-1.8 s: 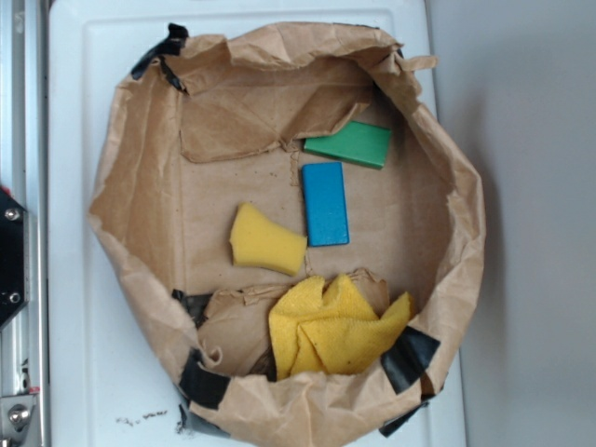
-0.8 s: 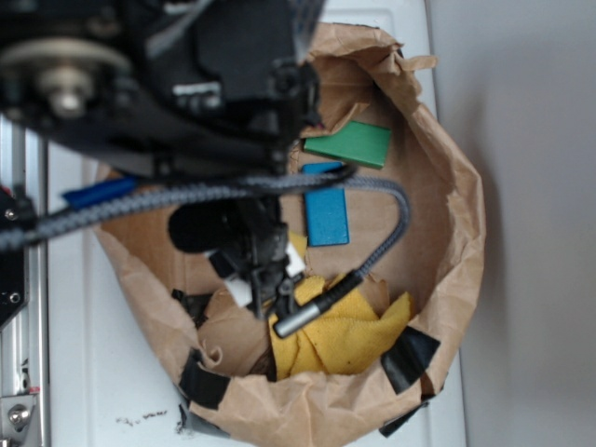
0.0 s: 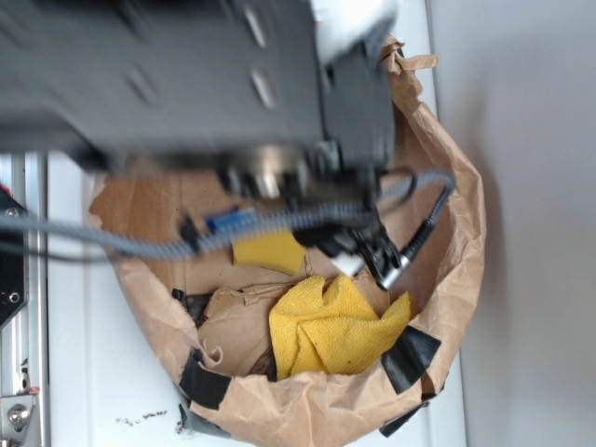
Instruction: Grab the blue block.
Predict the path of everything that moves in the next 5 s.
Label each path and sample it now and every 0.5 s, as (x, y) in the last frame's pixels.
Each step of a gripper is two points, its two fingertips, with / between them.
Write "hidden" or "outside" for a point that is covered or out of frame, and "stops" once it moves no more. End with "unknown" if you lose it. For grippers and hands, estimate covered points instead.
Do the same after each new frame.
blue block: hidden hidden (325, 204) (325, 204) (325, 204) (312, 199) (304, 197) stops
yellow sponge: (266, 241) (266, 241) (266, 241) (266, 241) (266, 241) (222, 239) (199, 247) (203, 256) stops
robot's right gripper: (255, 174)/(340, 249) (312, 188)/(392, 235) (310, 146)/(389, 190) (274, 155)/(355, 196) (281, 182)/(359, 218) (282, 195)/(353, 231) (194, 195)/(230, 214) (195, 181)/(258, 218) (331, 182)/(409, 226) (363, 181)/(439, 224) (321, 189)/(401, 237)

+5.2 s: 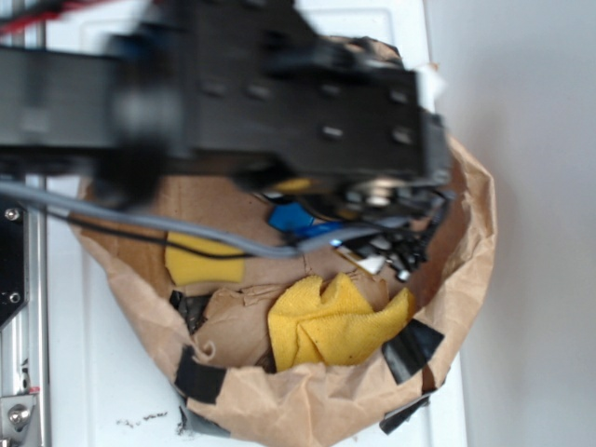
blue block: (304, 197) (304, 197) (304, 197) hidden hidden (304, 197) hidden hidden hidden (325, 227) (300, 221)
robot's right gripper: (287, 186)/(370, 238) (273, 173)/(358, 221) (278, 171)/(357, 214) (250, 178)/(325, 221) (238, 183)/(310, 225) (211, 190)/(286, 231) (241, 194)/(318, 233) (259, 195)/(335, 232) (298, 197)/(351, 223) (303, 222)/(357, 252) (273, 215)/(335, 252)

